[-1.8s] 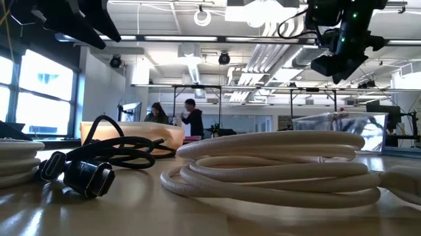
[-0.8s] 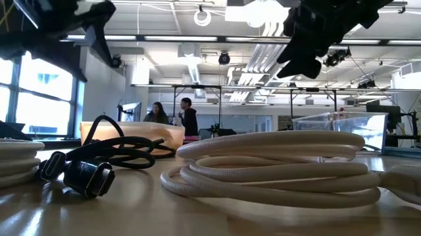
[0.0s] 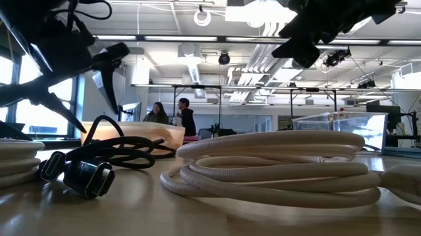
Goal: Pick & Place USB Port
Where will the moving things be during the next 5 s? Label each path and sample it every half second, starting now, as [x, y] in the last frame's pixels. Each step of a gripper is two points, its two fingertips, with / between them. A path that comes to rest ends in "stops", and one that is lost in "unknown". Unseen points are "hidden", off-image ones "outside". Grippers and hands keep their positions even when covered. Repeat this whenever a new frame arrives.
thin black coiled USB cable: [134, 150] [134, 150] [134, 149] [162, 110] [190, 70] [197, 60] [201, 56] [231, 66] [282, 68] [321, 78] [331, 99]
robot's left gripper: [117, 114]/[87, 131] [119, 128]/[90, 146] [119, 146]/[107, 153] [136, 121]/[135, 122] [164, 79]/[163, 80] [167, 77]/[166, 78] [170, 74]/[168, 76] [167, 53]/[160, 62] [133, 45]/[124, 56] [125, 53]/[115, 64] [126, 52]/[116, 63]
robot's right gripper: [279, 37]/[272, 54] [283, 31]/[274, 49] [293, 10]/[277, 31] outside/[279, 8] [244, 41]/[239, 33] [233, 54]/[230, 45] [229, 60]/[229, 58] [244, 69]/[244, 69] [302, 50]/[302, 50] [338, 75]/[338, 75] [335, 98]/[335, 98]

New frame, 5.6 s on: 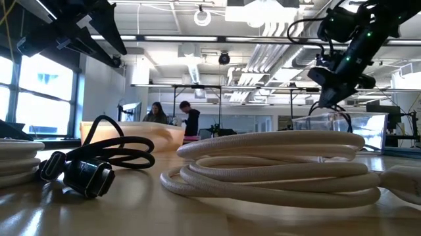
thin black coiled USB cable: [330, 123] [330, 123] [330, 123] [330, 123] [330, 123] [330, 123] [341, 131] [352, 146] stops
robot's left gripper: [126, 52]/[116, 63] [124, 54]/[114, 65] [121, 64]/[110, 75] stops
robot's right gripper: [320, 107]/[326, 107] [327, 85]/[337, 83] [313, 84]/[321, 88] [325, 99]/[335, 98] [347, 98]/[358, 93] [304, 85]/[312, 86] [335, 110]/[344, 106] [332, 105]/[338, 102] [393, 65]/[391, 83] outside outside

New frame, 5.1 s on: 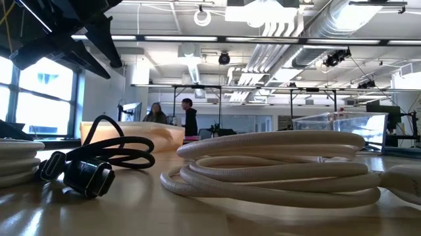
light blue coiled USB cable: hidden hidden hidden hidden hidden [394, 149] [325, 123] [292, 91] [258, 59] [233, 45] [229, 42]
robot's left gripper: [121, 64]/[111, 75] [121, 64]/[111, 75] [121, 64]/[111, 75] [121, 65]/[111, 75] [117, 72]/[107, 83] [125, 67]/[116, 78] [142, 57]/[131, 70] [168, 20]/[157, 35] outside/[154, 30] outside/[168, 1] outside/[189, 23]
robot's right gripper: outside outside outside outside outside [405, 177]/[402, 178] [298, 111]/[296, 113] [256, 51]/[253, 55] [249, 40]/[246, 45] [221, 23]/[219, 28] [217, 4]/[214, 10]

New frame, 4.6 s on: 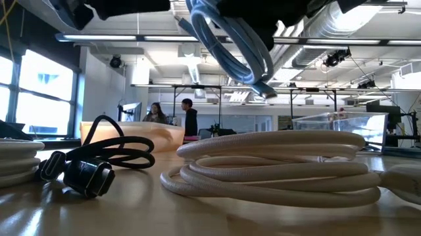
light blue coiled USB cable: [229, 43] [230, 42] [225, 43] [221, 48] [192, 46] [160, 53] [137, 67] [135, 89] [138, 113] [135, 119] [132, 125]
robot's left gripper: outside/[172, 7] outside/[192, 23] [204, 6]/[201, 11] [201, 17]/[199, 20] [178, 16]/[176, 21] [141, 28]/[139, 32] [136, 49]/[135, 52] [135, 70]/[133, 72] [135, 83]/[129, 92] [139, 75]/[130, 88] [105, 50]/[81, 53]
robot's right gripper: [217, 13]/[215, 18] [217, 4]/[214, 10] [217, 1]/[214, 7] outside/[209, 17] outside/[206, 25] [220, 53]/[220, 64] [233, 77]/[234, 83] [234, 78]/[235, 84] [239, 86]/[239, 91] [246, 104]/[247, 107] [248, 101]/[248, 105]

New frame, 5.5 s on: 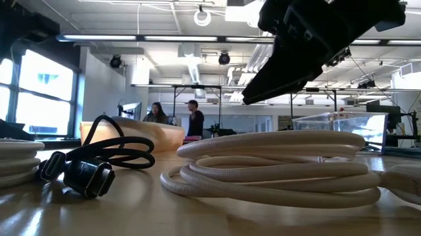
black cable with chunky plug: hidden hidden hidden hidden hidden hidden hidden [125, 7] [158, 3] [181, 7] [179, 7]
robot's left gripper: outside outside outside outside outside outside [67, 64]/[66, 65] [110, 13]/[109, 14] outside [189, 37]/[188, 37] [178, 14]/[177, 15]
robot's right gripper: [244, 95]/[244, 101] [245, 96]/[245, 101] [252, 93]/[249, 99] [257, 90]/[253, 97] [261, 88]/[256, 94] [254, 83]/[251, 88] [246, 44]/[241, 53] outside outside outside outside

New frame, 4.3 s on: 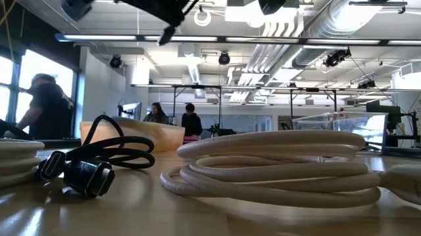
black cable with chunky plug: [179, 5] [184, 9] [171, 3] [182, 4] [192, 6] [218, 18] [275, 37] [329, 64] [337, 108] [317, 121] [318, 129]
robot's left gripper: [182, 25]/[182, 26] [184, 30]/[183, 30] [174, 7]/[173, 8] [183, 2]/[183, 3] [198, 24]/[198, 25] [196, 19]/[189, 30] outside/[153, 7] outside/[139, 23] [150, 17]/[135, 37] [148, 20]/[132, 39] [143, 22]/[127, 41]
robot's right gripper: outside outside outside outside outside outside [266, 49]/[267, 48] [313, 63]/[314, 63] [320, 105]/[321, 105] [302, 108]/[309, 108] [308, 107]/[315, 107]

